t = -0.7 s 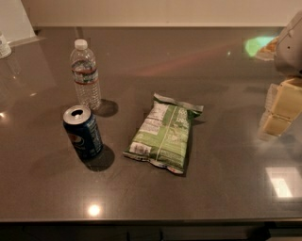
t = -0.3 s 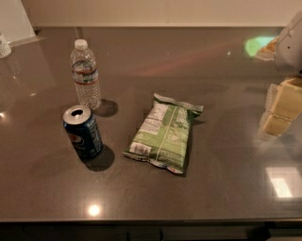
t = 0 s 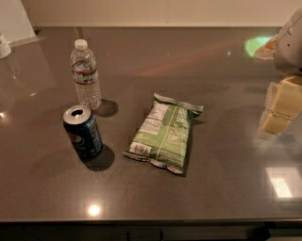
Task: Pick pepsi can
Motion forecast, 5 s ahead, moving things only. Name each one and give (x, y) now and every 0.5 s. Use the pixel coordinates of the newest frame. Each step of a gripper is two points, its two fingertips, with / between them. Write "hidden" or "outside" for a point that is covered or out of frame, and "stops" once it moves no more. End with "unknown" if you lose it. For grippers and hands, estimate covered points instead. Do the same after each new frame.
blue pepsi can: (83, 132) (83, 132) (83, 132) (83, 132) (83, 132) (83, 132) (83, 132) (83, 132) (82, 130) (81, 124) (81, 115)
robot gripper: (265, 137)/(256, 55) (245, 137)/(232, 56) (214, 141)/(201, 63) (179, 146)/(169, 71) (149, 151)/(144, 78) (125, 155)/(122, 85) (106, 162)/(103, 95) (92, 156)/(91, 99) (82, 146)/(83, 104) (76, 135)/(79, 105) (75, 125)/(77, 94)

